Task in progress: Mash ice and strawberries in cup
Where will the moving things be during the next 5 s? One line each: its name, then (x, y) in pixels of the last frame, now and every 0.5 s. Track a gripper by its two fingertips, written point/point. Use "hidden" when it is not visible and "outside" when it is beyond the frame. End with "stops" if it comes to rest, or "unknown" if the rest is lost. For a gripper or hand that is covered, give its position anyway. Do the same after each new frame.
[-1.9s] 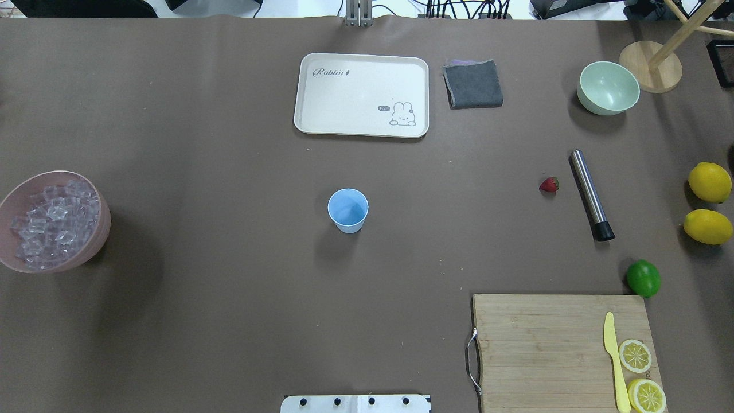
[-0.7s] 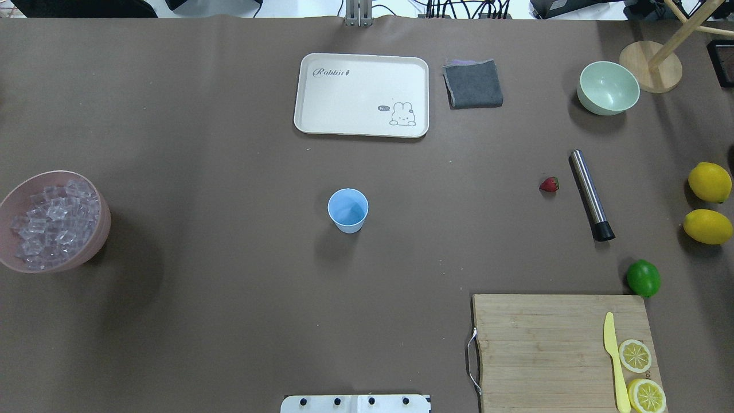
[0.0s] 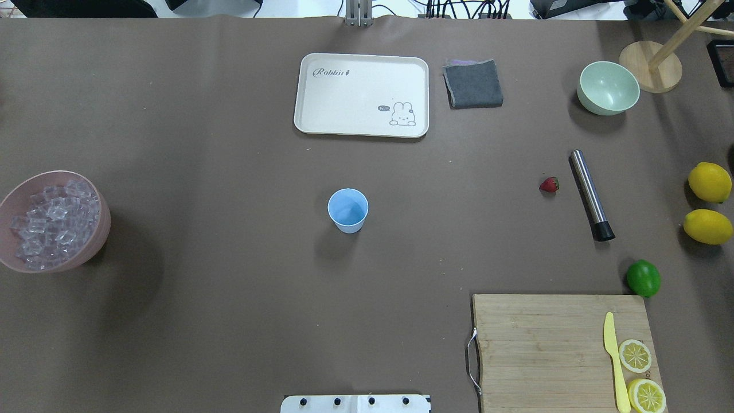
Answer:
robot's left gripper: outside outside outside/(10, 129) outside/(38, 165) (8, 212)/(57, 192) (29, 227)/(74, 202) (43, 224)/(82, 203) (43, 226)/(78, 206) (45, 233)/(81, 214) (48, 239)/(84, 221) (50, 241)/(84, 224)

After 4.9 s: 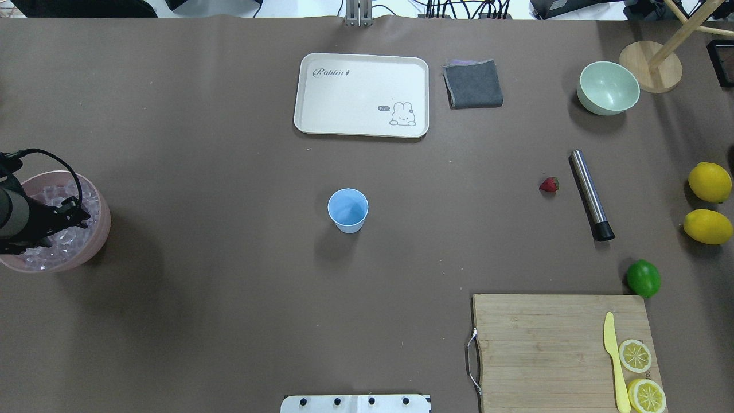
clear ice cube: (65, 236) (65, 236) (65, 236) (59, 229) (48, 216) hidden hidden hidden hidden hidden hidden
robot's left gripper: (50, 241)/(84, 223) (51, 243)/(85, 226) (60, 240)/(77, 231) (58, 238)/(75, 230) (44, 224)/(61, 217) (77, 173)/(94, 166) (212, 147)/(229, 141) (298, 185)/(314, 181) (333, 193)/(349, 190) (340, 202)/(355, 199) (338, 201)/(363, 196)

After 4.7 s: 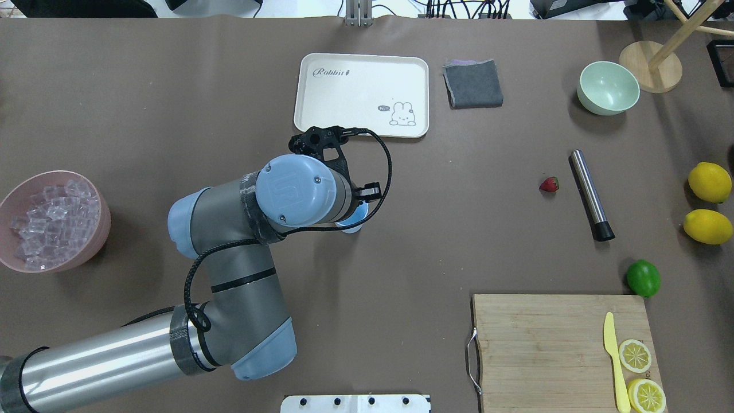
robot's left gripper: (343, 201)/(358, 198) (330, 201)/(369, 194) (276, 176)/(325, 171) (158, 153)/(212, 156) (67, 169)/(124, 177) (29, 172)/(81, 183) outside/(52, 191) (0, 189)/(52, 200) (13, 199)/(64, 208) (14, 204)/(64, 213) (19, 206)/(67, 215)

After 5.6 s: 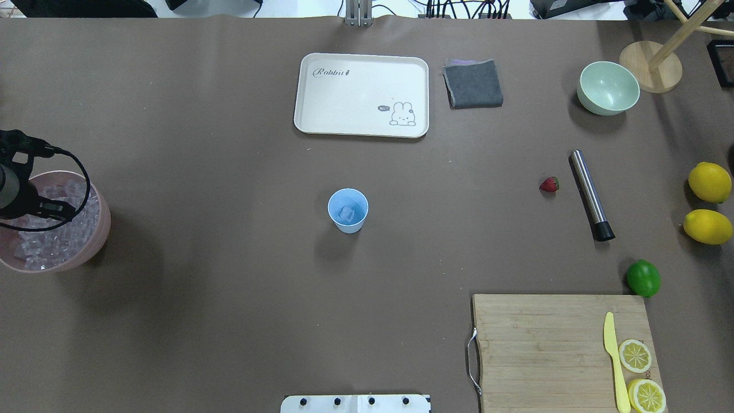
clear ice cube: hidden (56, 212) (54, 210) (70, 203) (144, 184) (218, 164) (301, 172) (352, 190) hidden hidden (347, 213)
robot's left gripper: (23, 208)/(66, 217) (34, 211)/(59, 215) (39, 209)/(54, 212) (34, 204)/(48, 207) (48, 168)/(63, 171) (178, 146)/(191, 146) (289, 183)/(302, 183) (330, 193)/(343, 192) (342, 206)/(354, 206) (325, 203)/(363, 203) (224, 180)/(273, 186)

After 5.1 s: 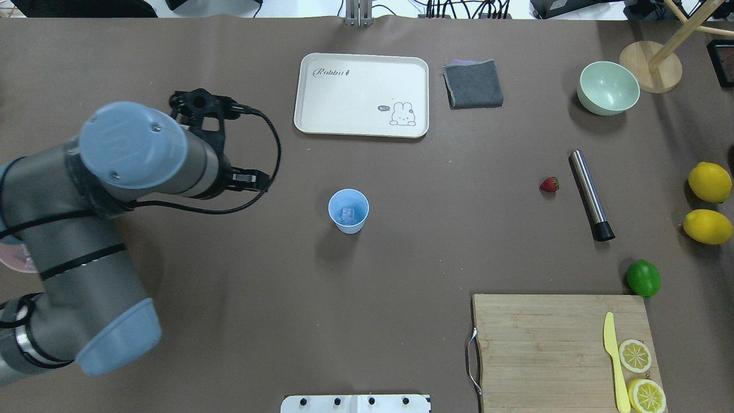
robot's left gripper: (201, 180)/(251, 185) (81, 194)/(135, 199) (22, 202)/(75, 207) (12, 205)/(64, 209) (14, 209)/(65, 213) (17, 214)/(67, 218) (22, 221)/(72, 225) (25, 224)/(70, 228) (24, 227)/(65, 230) (32, 228)/(58, 230) (26, 228)/(52, 230)

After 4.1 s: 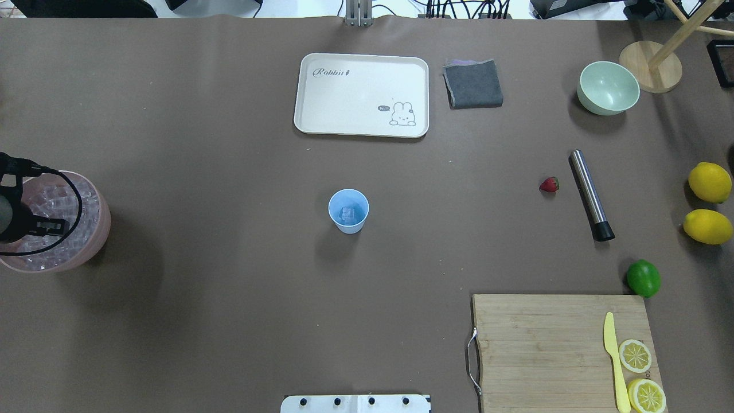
clear ice cube: (52, 237) (49, 233) (46, 228) (42, 224) (77, 200) (195, 183) (297, 187) (344, 200) (359, 210) stops
robot's left gripper: (26, 227)/(63, 230) (32, 228)/(58, 230) (23, 227)/(50, 229) (28, 214)/(55, 216) (52, 186)/(77, 187) (164, 160)/(188, 156) (288, 183)/(311, 178) (325, 193)/(348, 189) (338, 205)/(360, 201) stops

